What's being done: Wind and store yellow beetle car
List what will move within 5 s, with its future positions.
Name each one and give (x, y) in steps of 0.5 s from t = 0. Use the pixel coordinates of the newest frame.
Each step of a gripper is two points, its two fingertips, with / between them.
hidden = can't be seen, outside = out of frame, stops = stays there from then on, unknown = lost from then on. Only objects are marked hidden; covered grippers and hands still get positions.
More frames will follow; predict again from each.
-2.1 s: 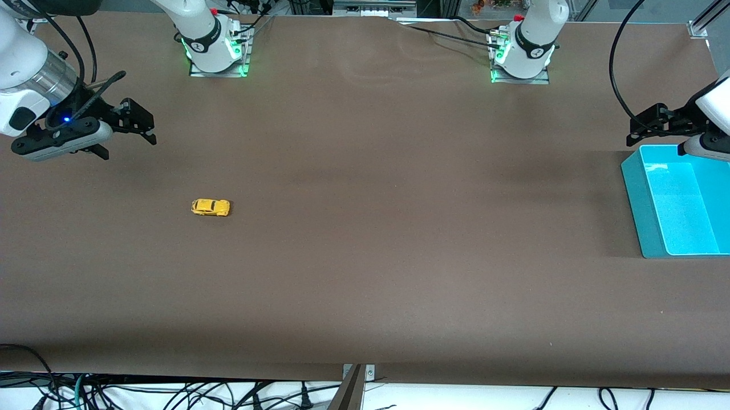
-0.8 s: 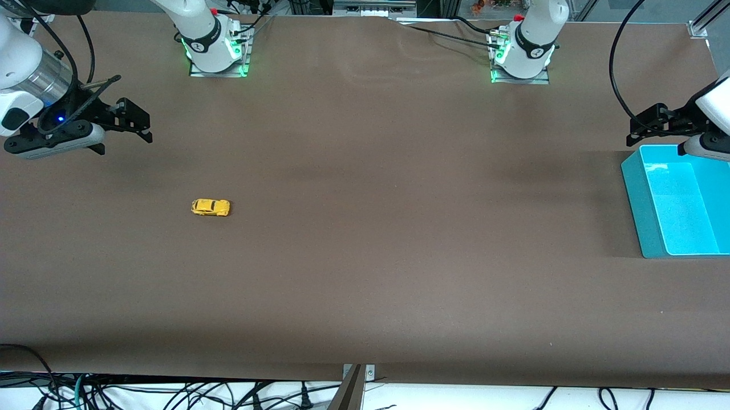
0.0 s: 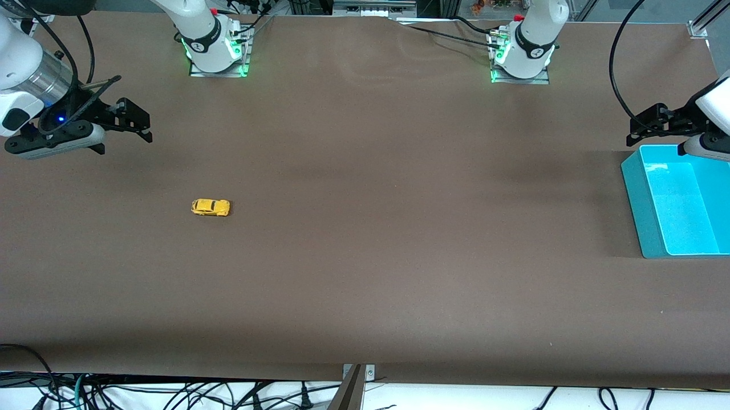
robot's right gripper: (105, 150)/(148, 139) (105, 150)/(148, 139) (105, 150)/(148, 139) (105, 150)/(148, 139) (106, 148)/(149, 138) (112, 151)/(154, 140) (135, 164)/(172, 147) (166, 184)/(193, 158) (196, 201)/(207, 171) (198, 215)/(204, 187) (204, 217)/(209, 190)

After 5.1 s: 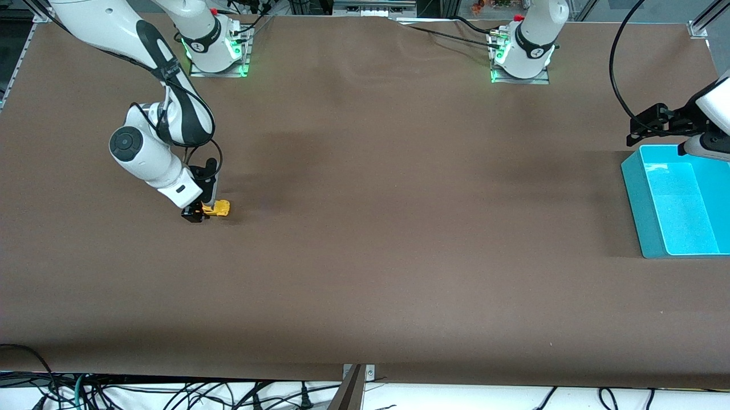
yellow beetle toy car: (211, 207) (211, 207) (211, 207) (202, 208) (194, 208) (182, 208) (168, 208) (156, 209) (149, 209) (159, 208) (229, 203)
robot's right gripper: (205, 217)/(209, 191) (209, 214)/(211, 199) (209, 213)/(211, 200) (203, 214)/(204, 201) (193, 214)/(194, 201) (180, 214)/(180, 201) (168, 214)/(168, 202) (150, 215)/(151, 202) (142, 215)/(143, 203) (143, 216)/(144, 202) (145, 233)/(149, 204)

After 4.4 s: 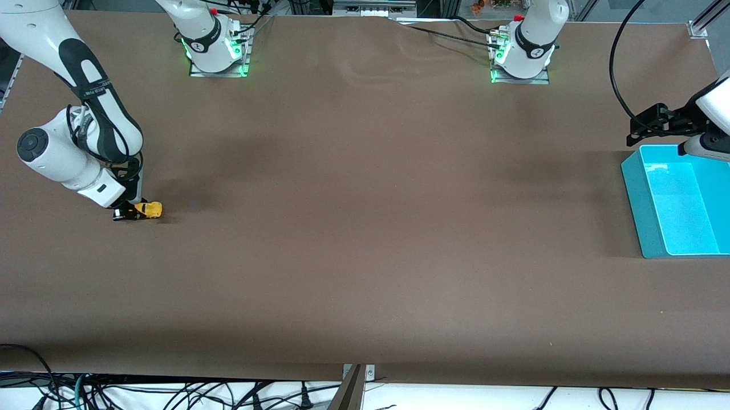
yellow beetle toy car: (144, 210) (214, 204) (284, 198) (398, 187) (515, 176) (567, 171) (594, 168) (605, 167) stops
robot's left gripper: (629, 144)/(674, 153) (629, 144)/(674, 153) (629, 144)/(674, 153) (629, 144)/(674, 153) (629, 144)/(674, 153) (628, 142)/(673, 151) (627, 140)/(672, 149) (619, 132)/(662, 146) (631, 131)/(665, 156) (625, 140)/(645, 170) (611, 145)/(623, 174)
robot's right gripper: (142, 216)/(143, 203) (147, 229)/(150, 202) (129, 238)/(135, 207) (94, 236)/(107, 201) (77, 227)/(96, 192) (62, 213)/(90, 180) (57, 189)/(96, 160) (64, 151)/(110, 132) (70, 134)/(117, 123) (64, 132)/(112, 121) (64, 132)/(112, 121)

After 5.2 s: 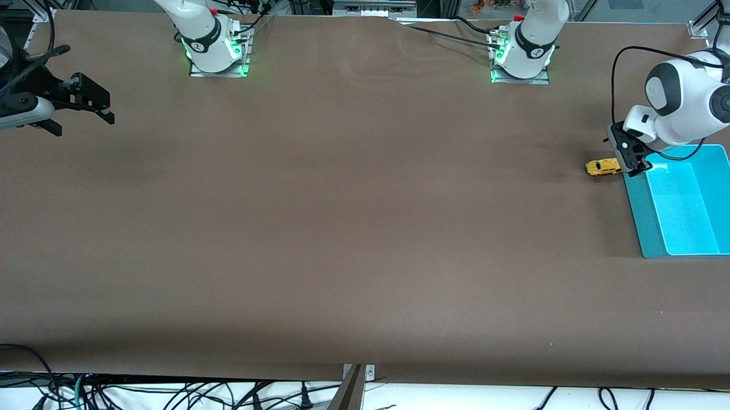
yellow beetle toy car: (605, 167) (605, 167) (605, 167) (604, 168) (607, 168) (619, 167) (655, 178) (689, 189) (682, 194) (676, 196) (674, 196)
robot's left gripper: (605, 144)/(617, 171) (603, 152)/(614, 177) (601, 155)/(610, 180) (600, 163)/(605, 175) (596, 163)/(599, 176) (618, 161)/(620, 177) (697, 158)/(699, 176) (687, 185)/(687, 200) (678, 191)/(679, 204) (684, 185)/(686, 212) (712, 170)/(718, 203)
robot's right gripper: (63, 132)/(111, 121) (56, 132)/(104, 121) (48, 131)/(97, 122) stops

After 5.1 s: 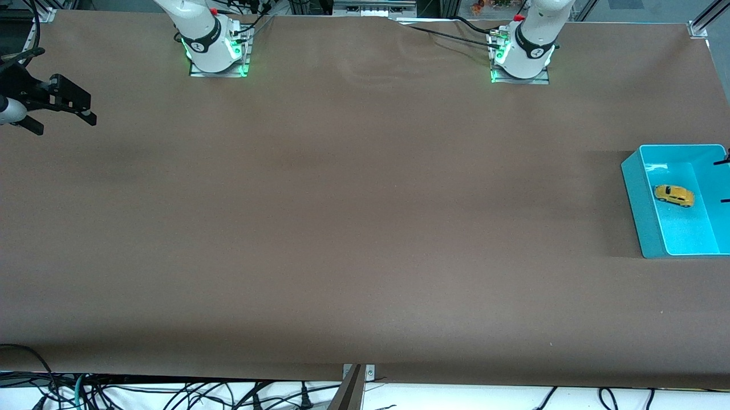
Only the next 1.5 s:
robot's left gripper: (714, 167)/(720, 201) (697, 157)/(712, 194) (641, 147)/(677, 175) (605, 142)/(647, 150)

